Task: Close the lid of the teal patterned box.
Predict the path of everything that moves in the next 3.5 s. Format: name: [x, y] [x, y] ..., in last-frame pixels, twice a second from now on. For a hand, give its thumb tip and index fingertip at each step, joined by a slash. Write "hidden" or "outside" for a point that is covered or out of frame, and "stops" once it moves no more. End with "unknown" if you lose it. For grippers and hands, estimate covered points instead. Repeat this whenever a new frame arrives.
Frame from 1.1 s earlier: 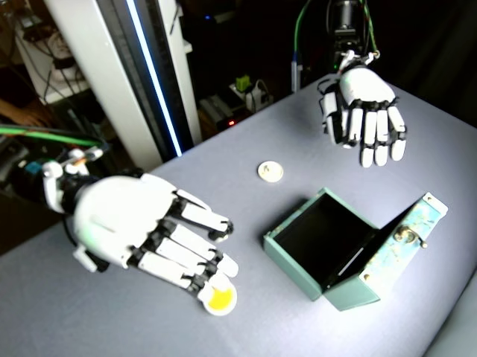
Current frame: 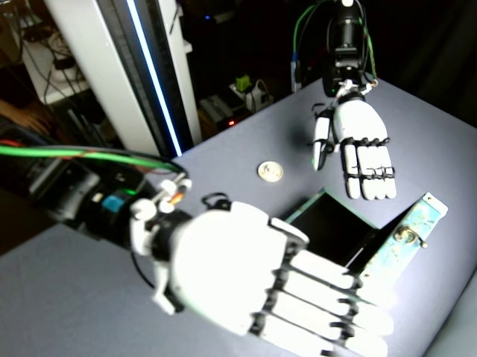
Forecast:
teal patterned box lid: [386, 251] [387, 252] [386, 250] [370, 239] [348, 234] [329, 230] [325, 229] [325, 229]
left robot hand: [305, 244]/[391, 327] [328, 255]/[418, 317] [336, 255]/[418, 313] [332, 239]/[383, 282] [298, 217]/[344, 254] [270, 181]/[335, 220] [230, 160]/[285, 183] [195, 135]/[239, 150]
right robot hand: [317, 169]/[354, 197] [310, 174]/[345, 206] [308, 177]/[342, 208] [308, 173]/[344, 205] [303, 163]/[337, 194] [294, 156]/[326, 185] [288, 138]/[318, 164] [309, 122]/[351, 131]

